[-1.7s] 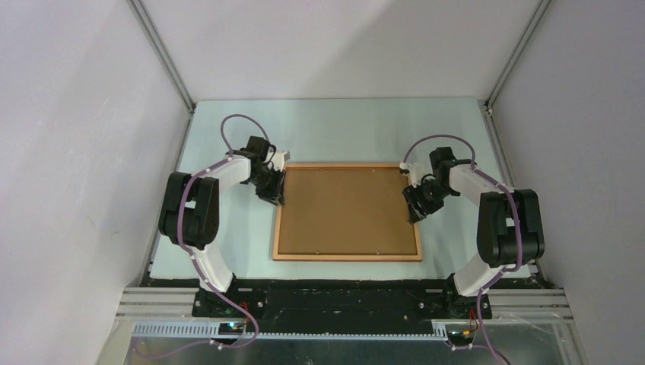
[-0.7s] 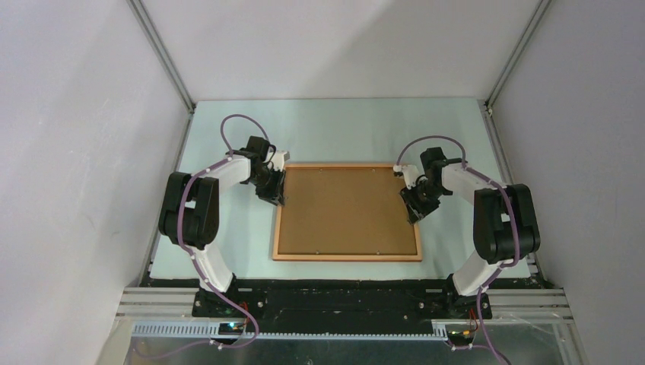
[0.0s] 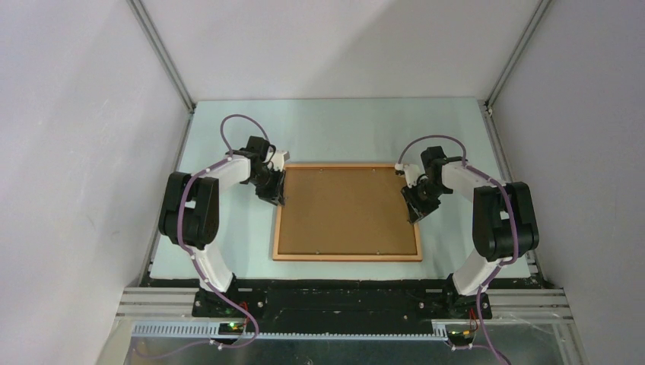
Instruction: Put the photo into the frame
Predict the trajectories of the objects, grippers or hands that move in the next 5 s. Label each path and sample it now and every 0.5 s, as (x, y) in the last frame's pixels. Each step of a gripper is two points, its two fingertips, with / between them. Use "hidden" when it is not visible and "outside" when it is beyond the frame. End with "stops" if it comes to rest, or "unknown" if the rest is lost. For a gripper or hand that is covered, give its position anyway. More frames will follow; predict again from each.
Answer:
wooden picture frame with photo: (348, 210) (348, 210) (348, 210) (348, 210) (348, 210) (348, 210) (348, 210) (347, 209) (345, 205) (344, 200) (345, 196)
robot's left gripper: (280, 204)/(284, 205) (280, 204)/(284, 205) (276, 202)/(290, 204) (264, 187)/(286, 193) (256, 184)/(279, 192) (255, 184)/(277, 192) (253, 186)/(275, 195) (252, 185)/(274, 195) (252, 179)/(275, 194) (267, 178)/(286, 205) (286, 183)/(298, 214)
robot's right gripper: (412, 222)/(417, 219) (408, 214)/(422, 206) (391, 227)/(402, 211) (384, 258)/(388, 238) (378, 262)/(379, 243) (375, 263)/(375, 247) (369, 261)/(369, 248) (368, 257)/(368, 256) (363, 250)/(363, 250) (360, 242)/(360, 242) (360, 230)/(360, 230)

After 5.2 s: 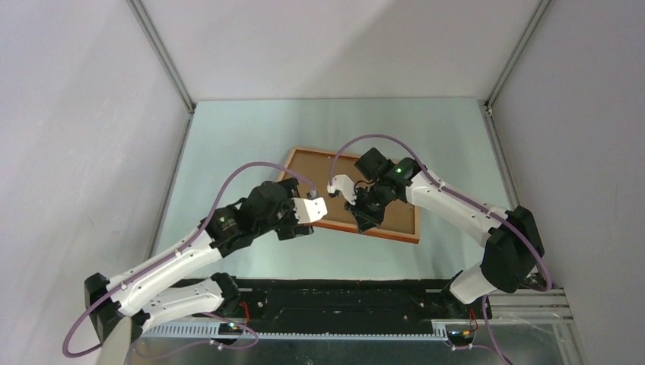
robot's left gripper: (288, 189)/(298, 219) (304, 195)/(309, 225) (316, 197)/(317, 216) (319, 198)/(320, 209) (321, 199)/(321, 206) (318, 202)/(318, 209) (320, 193)/(320, 200) (319, 191)/(319, 197) stops
robot's right gripper: (361, 228)/(361, 228) (361, 215)/(361, 215) (363, 213)/(363, 213) (364, 213)/(364, 212) (365, 212)/(366, 211) (369, 209)/(379, 186) (383, 204)/(396, 173) (384, 210)/(393, 177) (386, 210)/(394, 179) (383, 203)/(390, 176) (381, 203)/(385, 184)

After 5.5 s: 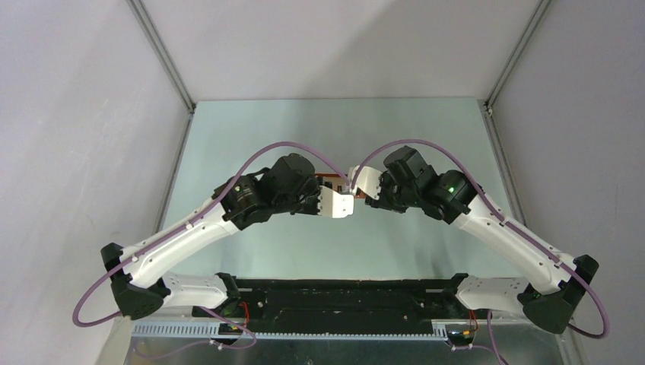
wooden picture frame with photo: (345, 186) (345, 183) (347, 176) (351, 163) (367, 154) (372, 152) (371, 157) (367, 164) (365, 168) (361, 172) (358, 173)
robot's left gripper: (318, 189)/(318, 196) (316, 182)/(316, 205) (289, 153)/(300, 187) (245, 141)/(270, 170) (249, 155)/(275, 178) (256, 155)/(282, 175) (261, 160)/(287, 178) (261, 169)/(288, 178) (281, 172)/(304, 171) (295, 185)/(316, 179) (303, 185)/(320, 179)
robot's right gripper: (382, 201)/(384, 191) (383, 200)/(385, 192) (385, 192)/(387, 185) (378, 161)/(381, 156) (390, 146)/(394, 143) (401, 145)/(405, 145) (402, 153)/(405, 154) (399, 166)/(402, 167) (400, 173)/(403, 175) (399, 181)/(402, 183) (395, 185)/(399, 186)

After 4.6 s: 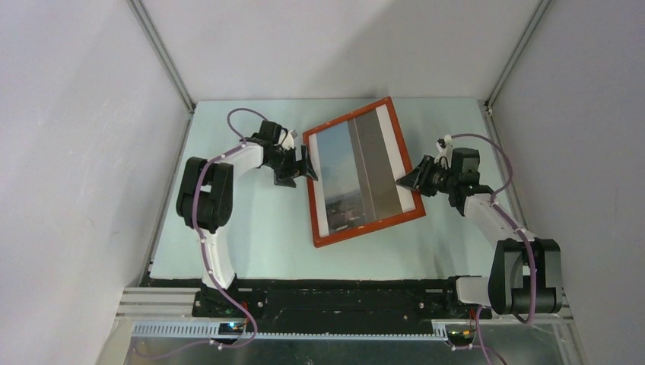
wooden picture frame with photo: (361, 172) (358, 173) (356, 179) (355, 182) (355, 182) (354, 182) (353, 183) (352, 185) stops
robot's right gripper: (398, 182)/(402, 184) (395, 185)/(399, 187) (393, 191)/(401, 194) (391, 198)/(403, 202) (388, 202)/(401, 206) (387, 200)/(401, 204) (388, 201)/(403, 206) (389, 200)/(406, 205) (391, 189)/(411, 192) (389, 191)/(408, 195) (383, 193)/(398, 197)

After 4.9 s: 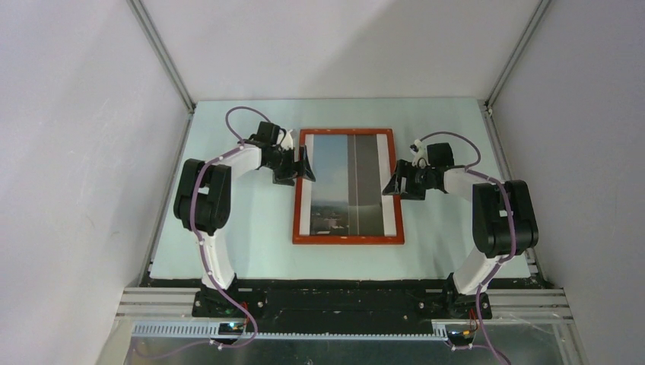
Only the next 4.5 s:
robot's left gripper: (295, 184)/(315, 180) (294, 185)/(313, 181) (287, 180)/(309, 178) (251, 166)/(277, 161) (203, 145)/(235, 139) (192, 166)/(227, 162) (203, 180)/(235, 176) (195, 173)/(229, 170) stops
robot's right gripper: (383, 193)/(399, 197) (380, 193)/(395, 197) (389, 183)/(408, 189) (429, 165)/(456, 169) (453, 164)/(485, 168) (464, 167)/(497, 173) (450, 174)/(483, 175) (449, 175)/(482, 175) stops

